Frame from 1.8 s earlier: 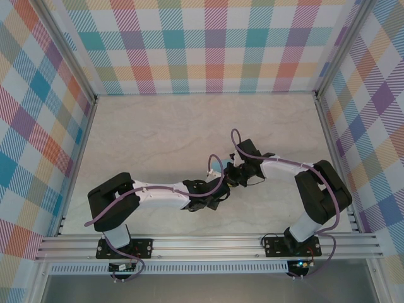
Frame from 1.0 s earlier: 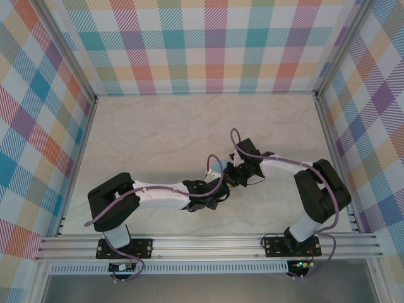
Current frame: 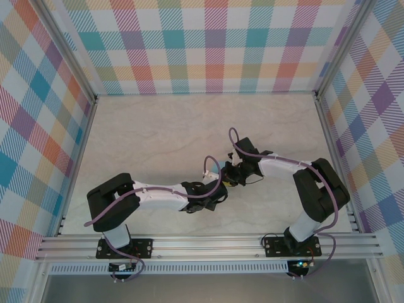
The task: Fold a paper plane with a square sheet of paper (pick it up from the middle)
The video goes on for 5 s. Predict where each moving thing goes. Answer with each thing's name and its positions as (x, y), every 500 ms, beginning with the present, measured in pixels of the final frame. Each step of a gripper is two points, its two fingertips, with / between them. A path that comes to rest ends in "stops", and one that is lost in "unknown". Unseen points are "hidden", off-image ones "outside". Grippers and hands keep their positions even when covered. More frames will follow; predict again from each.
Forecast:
robot's right gripper: (218, 181)/(220, 182) (216, 176)/(226, 180) (217, 177)/(221, 178) (213, 181)/(215, 182) (213, 180)/(214, 181) (213, 179)/(215, 180) (208, 180)/(210, 181) stops

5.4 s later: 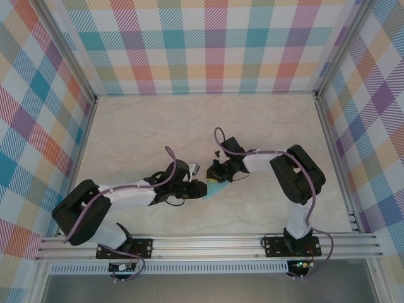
robot's left gripper: (203, 191)/(207, 191) (208, 189)/(211, 189) (211, 192)/(213, 192) (204, 196)/(206, 196) (197, 196)/(199, 196) (210, 193)/(212, 192) (206, 196)/(208, 196) (205, 197)/(206, 197) (206, 188)/(209, 188) stops
robot's right gripper: (207, 179)/(208, 180) (206, 179)/(207, 179) (206, 179)/(207, 179) (206, 179)/(208, 179) (206, 179)/(208, 179) (206, 179)/(208, 179) (206, 179)/(208, 179) (206, 179)/(208, 179) (206, 179)/(208, 179) (206, 178)/(208, 179) (212, 170)/(215, 171)

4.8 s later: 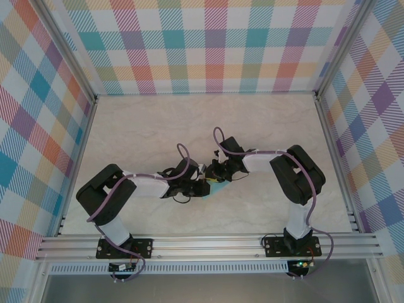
robot's right gripper: (206, 177)/(208, 179) (215, 165)/(218, 166) (210, 181)/(211, 182) (211, 179)/(213, 180) (215, 171)/(217, 172) (221, 158)/(223, 159) (225, 154)/(227, 155) (217, 159)/(219, 161) (212, 171)/(214, 172) (221, 157)/(224, 159) (223, 151)/(227, 153)

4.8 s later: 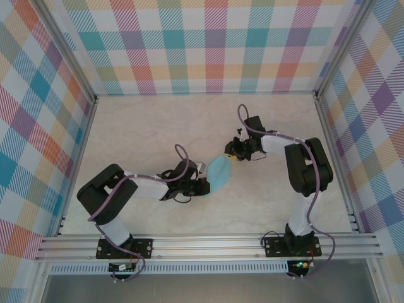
robot's left gripper: (209, 189)/(209, 189) (209, 189)/(209, 189) (207, 190)/(207, 190) (203, 194)/(203, 194) (200, 193)/(201, 193) (205, 199)/(206, 199) (200, 198)/(202, 198) (208, 190)/(210, 190) (202, 197)/(204, 197) (197, 191)/(199, 192) (207, 182)/(209, 182)
robot's right gripper: (225, 153)/(228, 155) (209, 169)/(212, 171) (211, 173)/(213, 174) (211, 173)/(214, 174) (212, 173)/(214, 174) (212, 173)/(214, 174) (212, 173)/(214, 174) (212, 173)/(214, 174) (212, 173)/(214, 174) (212, 170)/(217, 171) (218, 161)/(221, 162)

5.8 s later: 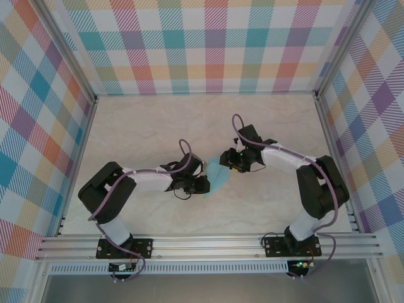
robot's left gripper: (207, 189)/(209, 189) (197, 181)/(203, 181) (200, 183)/(207, 182) (203, 186)/(209, 185) (207, 184)/(211, 183) (206, 185)/(210, 184) (204, 185)/(208, 185) stops
robot's right gripper: (221, 164)/(229, 168) (227, 172)/(238, 178) (225, 174)/(235, 179) (220, 176)/(230, 182) (219, 175)/(229, 181) (219, 175)/(228, 182) (220, 175)/(228, 181) (217, 171)/(225, 178) (214, 171)/(221, 176) (213, 173)/(217, 176) (212, 173)/(215, 175)

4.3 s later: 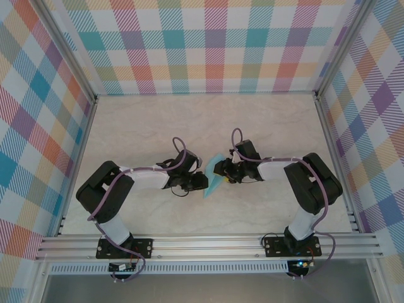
light blue folded paper: (215, 174) (214, 173) (216, 172) (227, 173) (220, 191) (211, 191) (211, 191) (211, 191) (212, 190) stops
robot's left gripper: (204, 186)/(207, 185) (203, 186)/(206, 186) (201, 186)/(205, 185) (178, 177)/(184, 175) (152, 178)/(159, 175) (157, 181)/(165, 178) (172, 186)/(182, 183) (179, 188)/(189, 185) (180, 190)/(191, 187) (184, 191)/(195, 188) (194, 194)/(204, 190)
robot's right gripper: (213, 173)/(219, 177) (212, 173)/(216, 176) (213, 173)/(213, 173) (227, 163)/(228, 162) (217, 187)/(221, 185) (195, 185)/(218, 180) (216, 180)/(232, 179) (212, 194)/(215, 194) (215, 192)/(216, 192) (220, 195)/(221, 195) (221, 195)/(222, 195)

